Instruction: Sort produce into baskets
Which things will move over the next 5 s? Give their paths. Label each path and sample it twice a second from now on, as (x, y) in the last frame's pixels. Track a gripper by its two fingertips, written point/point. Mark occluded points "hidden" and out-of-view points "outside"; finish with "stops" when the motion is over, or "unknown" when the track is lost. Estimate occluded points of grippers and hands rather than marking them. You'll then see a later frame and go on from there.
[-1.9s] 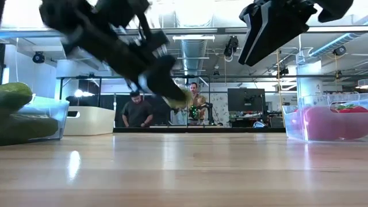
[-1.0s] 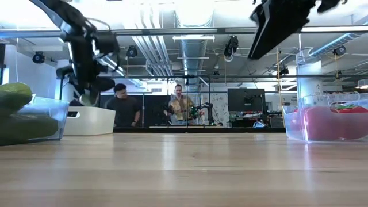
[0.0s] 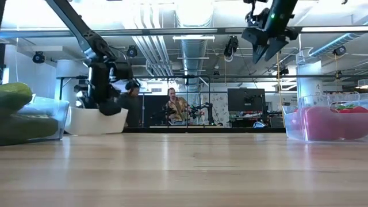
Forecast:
round green fruit: hidden hidden hidden hidden hidden hidden (238, 110) (192, 105) (188, 114) (192, 127) (190, 129)
robot's left gripper: (92, 117)/(99, 123) (95, 101)/(103, 104) (115, 71)/(116, 58) (100, 23)/(93, 6) (102, 44)/(95, 31) (102, 55)/(97, 43) (106, 42)/(100, 32) (112, 27)/(108, 16) (138, 60)/(141, 49) (175, 102)/(182, 96) (186, 113)/(192, 114)
robot's right gripper: (254, 60)/(264, 58) (258, 67)/(270, 63) (271, 102)/(283, 97) (279, 113)/(295, 112) (289, 118)/(303, 118) (288, 122)/(298, 122) (229, 105)/(238, 103) (181, 97)/(186, 97) (185, 111)/(186, 110) (185, 112)/(186, 110) (213, 73)/(210, 80)

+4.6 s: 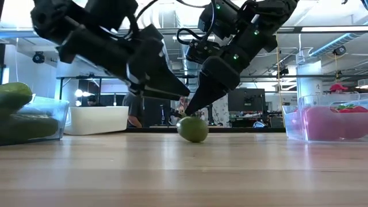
round green fruit: (193, 129) (190, 128) (187, 128) (171, 123) (135, 114) (99, 105) hidden hidden hidden hidden hidden
white plastic basket: (95, 120) (95, 120) (95, 120) (95, 120) (95, 120) (95, 120) (91, 120) (85, 120) (78, 120) (78, 120) (88, 121)
robot's left gripper: (180, 98)/(188, 94) (189, 113)/(194, 114) (190, 137)/(194, 142) (192, 123)/(195, 124) (128, 87)/(134, 91) (85, 103)/(93, 106) (69, 109)/(76, 114) (52, 111)/(55, 119) (64, 111)/(72, 119) (88, 109)/(99, 114) (99, 105)/(108, 110)
robot's right gripper: (186, 112)/(187, 111) (216, 58)/(213, 68) (224, 47)/(223, 56) (233, 63)/(231, 71) (253, 95)/(252, 98) (252, 98)/(251, 103) (255, 96)/(253, 102) (270, 93)/(262, 101) (272, 93)/(263, 101) (275, 95)/(267, 103) (275, 94)/(269, 103)

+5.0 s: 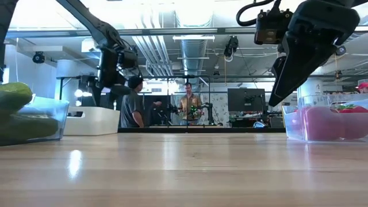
robot's left gripper: (99, 105)/(108, 110) (121, 81)/(128, 81) (138, 58)/(139, 52) (139, 56)/(131, 49) (122, 50)/(113, 43) (115, 39)/(105, 32) (106, 41)/(94, 35) (99, 55)/(87, 51) (95, 54)/(79, 51) (97, 70)/(85, 69) (95, 59)/(83, 57)
robot's right gripper: (275, 94)/(269, 103) (242, 79)/(239, 85) (183, 62)/(188, 65) (197, 48)/(196, 52) (224, 22)/(225, 35) (250, 10)/(243, 20) (290, 24)/(277, 34) (313, 22)/(291, 36) (304, 34)/(286, 47) (295, 55)/(283, 63) (295, 61)/(282, 68)

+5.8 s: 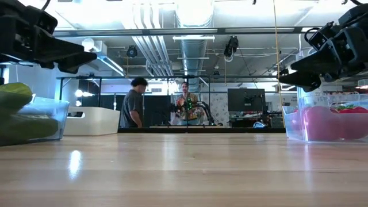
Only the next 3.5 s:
robot's left gripper: (95, 56)/(83, 50) (95, 50)/(83, 43) (95, 46)/(83, 38) stops
robot's right gripper: (292, 73)/(282, 84) (292, 72)/(281, 82) (294, 51)/(282, 64) stops

